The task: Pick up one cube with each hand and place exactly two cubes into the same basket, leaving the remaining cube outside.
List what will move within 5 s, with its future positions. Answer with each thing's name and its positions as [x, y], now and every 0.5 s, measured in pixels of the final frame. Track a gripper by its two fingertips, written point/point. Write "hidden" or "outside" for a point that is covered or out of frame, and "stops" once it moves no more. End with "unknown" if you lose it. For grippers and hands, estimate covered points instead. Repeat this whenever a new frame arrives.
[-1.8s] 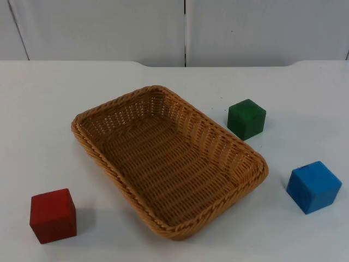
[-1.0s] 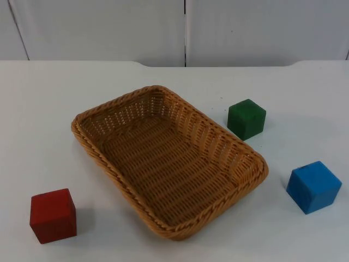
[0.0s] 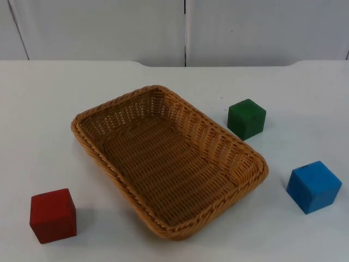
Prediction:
red cube: [53, 216] [53, 216] [53, 216] [53, 216] [53, 216] [53, 216] [53, 216] [53, 216] [53, 216] [53, 216] [52, 208]
robot's left gripper: outside outside outside outside outside/[14, 151] [6, 152]/[35, 193] [15, 173]/[40, 214] [34, 183]/[49, 229] [40, 195]/[52, 241] [42, 195]/[55, 241] [44, 197]/[57, 237]
robot's right gripper: outside outside outside outside [345, 146]/outside [329, 160]/outside [319, 180]/outside [309, 199]/[346, 175] [298, 193]/[334, 170] [298, 205]/[333, 182] [303, 201]/[328, 185]

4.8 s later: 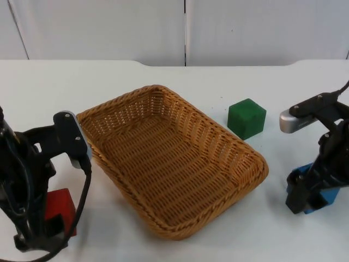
red cube: [53, 216] [51, 198] [49, 180] [47, 130] [59, 107] [71, 84] [83, 61] [125, 93] [134, 120] [142, 132] [150, 139]
blue cube: [314, 187] [322, 179] [330, 171] [348, 62] [333, 63] [318, 65] [302, 67] [225, 115] [221, 151] [217, 162] [213, 168]
robot's left gripper: [42, 196]/[56, 241] [46, 208]/[55, 232] [38, 167]/[47, 193] [32, 121]/[47, 146] [37, 98]/[63, 111] [40, 78]/[69, 86] [70, 64]/[97, 67] [112, 95]/[135, 96] [121, 121]/[142, 122] [123, 129]/[144, 129] [120, 130]/[154, 130]
robot's right gripper: [298, 205]/[333, 182] [310, 204]/[329, 191] [324, 185]/[344, 173] outside outside outside [291, 83]/[312, 77] [216, 134]/[235, 120] [213, 173]/[231, 159] [213, 174]/[231, 160] [209, 172]/[233, 155]

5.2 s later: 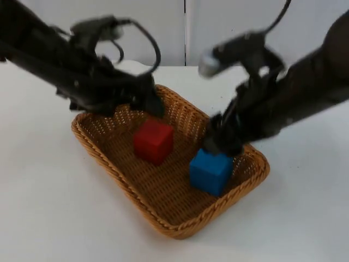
robot's left gripper: [119, 113]/[156, 112] outside outside outside outside outside outside outside outside outside outside
robot's right gripper: [207, 146]/[232, 128] [224, 16]/[256, 1] outside outside outside outside outside outside outside outside outside

